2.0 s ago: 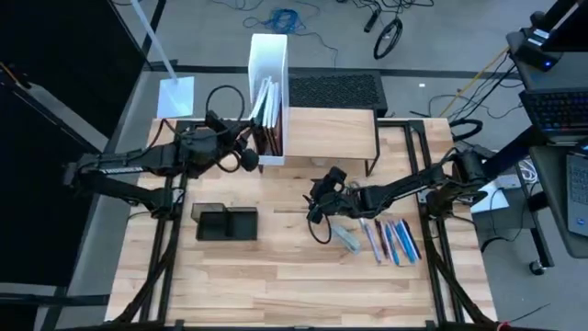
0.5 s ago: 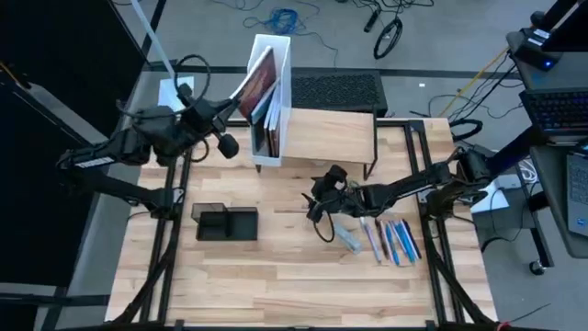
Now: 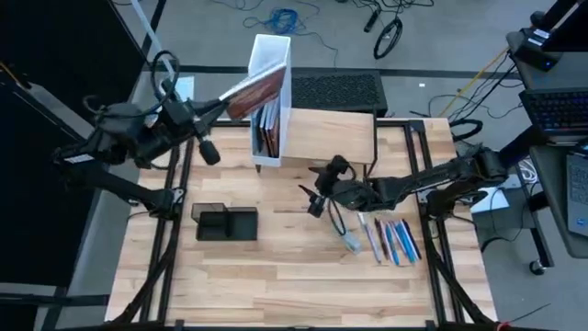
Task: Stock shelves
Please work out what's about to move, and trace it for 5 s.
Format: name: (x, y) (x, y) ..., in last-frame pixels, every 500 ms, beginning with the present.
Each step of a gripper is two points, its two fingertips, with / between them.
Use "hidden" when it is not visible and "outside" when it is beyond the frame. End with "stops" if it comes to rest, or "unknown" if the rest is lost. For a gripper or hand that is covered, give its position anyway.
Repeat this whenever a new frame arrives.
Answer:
red landscape notebook: (254, 91) (263, 127) (272, 158) (280, 168) (288, 178) (293, 195) (293, 209) (291, 219) stops
left gripper: (228, 100)/(230, 103) (233, 130)/(235, 133) (240, 155)/(240, 159) (248, 161)/(248, 168) (256, 167)/(256, 177) (252, 158)/(255, 173) (250, 154)/(254, 171) (250, 154)/(254, 171) (250, 154)/(254, 171) (248, 145)/(253, 161) (245, 130)/(249, 142)
right gripper: (308, 168)/(298, 185) (308, 162)/(299, 182) (307, 159)/(300, 180) (306, 167)/(300, 182) (304, 176)/(300, 185) (305, 195)/(304, 201) (304, 209)/(303, 212) (301, 216)/(300, 220) (303, 217)/(301, 223) (311, 199)/(307, 210) (317, 182)/(311, 196)

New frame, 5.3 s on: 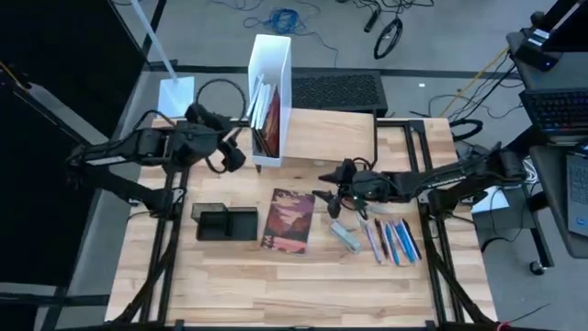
blue Yellowstone notebook: (257, 115) (258, 115) (259, 114) (259, 114) (262, 114) (264, 113) (263, 97) (255, 88) (254, 117) (252, 146) (272, 156)
left gripper: (243, 122)/(244, 129) (251, 120)/(249, 127) (248, 111)/(255, 122) (251, 110)/(257, 121) (255, 111)/(259, 118) (259, 113)/(262, 116) (251, 101)/(254, 104) (236, 94)/(238, 97) (226, 114)/(228, 117) (217, 133)/(218, 137) (244, 141)/(245, 146)
right gripper: (318, 177)/(311, 192) (317, 178)/(310, 192) (317, 178)/(310, 192) (317, 178)/(310, 192) (317, 178)/(310, 192) (317, 178)/(310, 192) (317, 178)/(310, 192) (308, 169)/(301, 186) (300, 151)/(297, 174) (293, 133)/(292, 163) (294, 149)/(292, 166)

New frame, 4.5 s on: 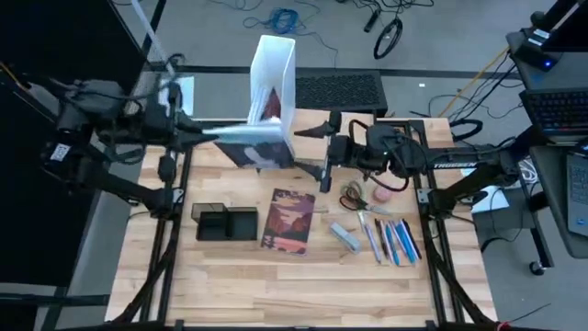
blue Yellowstone notebook: (252, 146) (272, 156) (280, 169) (282, 188) (280, 214) (284, 215) (288, 219) (294, 213) stops
left gripper: (217, 133)/(218, 137) (244, 141)/(245, 146) (247, 133)/(248, 144) (245, 125)/(246, 142) (243, 125)/(244, 143) (243, 126)/(244, 144) (243, 126)/(244, 144) (243, 126)/(244, 144) (247, 124)/(249, 140) (248, 123)/(252, 136) (247, 123)/(251, 134)
right gripper: (293, 133)/(292, 163) (294, 149)/(292, 166) (296, 167)/(295, 175) (296, 188)/(295, 191) (290, 213)/(289, 217) (291, 214)/(290, 218) (293, 221)/(292, 224) (309, 210)/(306, 216) (314, 200)/(308, 209) (316, 195)/(310, 206) (318, 192)/(312, 204)

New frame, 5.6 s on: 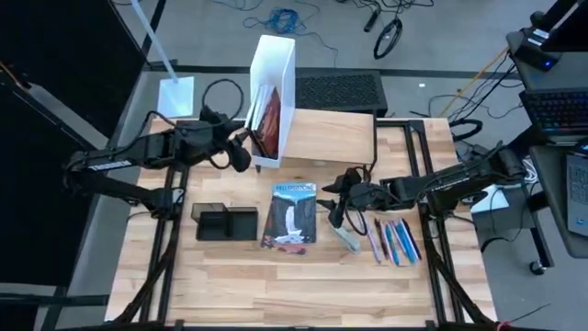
Acadia notebook: (258, 120) (262, 119) (266, 119) (265, 104) (260, 105) (249, 122) (240, 140) (253, 159) (270, 173) (271, 180) (273, 189)
left gripper: (245, 122)/(251, 131) (252, 122)/(257, 127) (259, 121)/(262, 124) (250, 110)/(253, 113) (241, 112)/(243, 115) (225, 126)/(227, 129) (211, 136)/(212, 140) (223, 152)/(223, 156) (241, 165)/(241, 170) (243, 164)/(243, 171) (242, 159)/(242, 168)
right gripper: (321, 188)/(315, 200) (321, 188)/(315, 200) (321, 188)/(315, 200) (321, 188)/(315, 200) (319, 188)/(314, 200) (312, 174)/(308, 189) (308, 161)/(303, 181) (296, 155)/(290, 178) (285, 159)/(280, 179) (285, 174)/(282, 185) (290, 191)/(288, 195)

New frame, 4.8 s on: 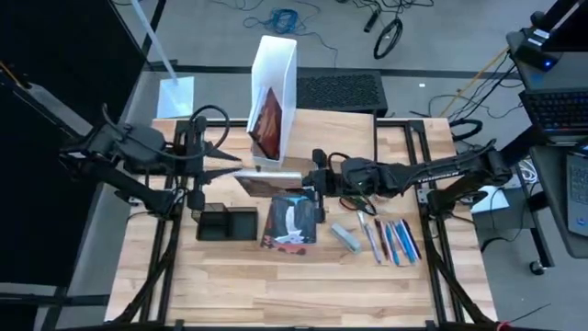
Acadia notebook: (269, 183) (280, 198) (290, 212) (290, 217) (286, 222) (285, 221) (281, 221) stops
left gripper: (243, 160)/(243, 168) (241, 158)/(242, 167) (240, 155)/(241, 165) (240, 155)/(241, 165) (241, 158)/(241, 168) (245, 174)/(245, 182) (250, 195)/(250, 200) (250, 194)/(250, 200) (248, 188)/(249, 195) (247, 181)/(247, 190) (236, 202)/(235, 207)
right gripper: (288, 185)/(286, 189) (293, 200)/(292, 204) (299, 214)/(298, 218) (303, 216)/(302, 221) (314, 212)/(311, 220) (322, 218)/(320, 223) (315, 221)/(314, 225) (312, 216)/(311, 220) (311, 210)/(310, 214) (310, 204)/(308, 208) (310, 200)/(308, 205)

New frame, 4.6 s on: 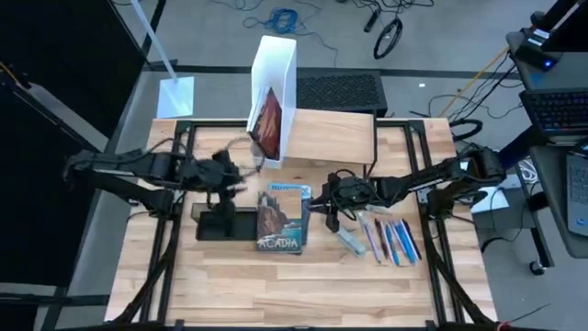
black mesh desk organizer: (225, 222) (225, 222) (216, 219) (216, 218) (216, 218) (214, 218) (212, 218) stops
left gripper: (246, 180)/(247, 189) (233, 208)/(232, 211) (225, 207)/(225, 211) (250, 192)/(250, 196) (258, 208)/(257, 212) (257, 211)/(256, 215) (257, 203)/(256, 208) (257, 196)/(257, 200) (248, 152)/(253, 159) (238, 127)/(248, 136) (242, 125)/(253, 137)
right gripper: (310, 202)/(308, 207) (310, 200)/(308, 204) (310, 200)/(308, 204) (310, 200)/(308, 204) (312, 209)/(311, 214) (314, 213)/(313, 219) (315, 209)/(313, 215) (315, 206)/(312, 211) (307, 200)/(304, 206) (303, 202)/(300, 209) (303, 202)/(300, 209)

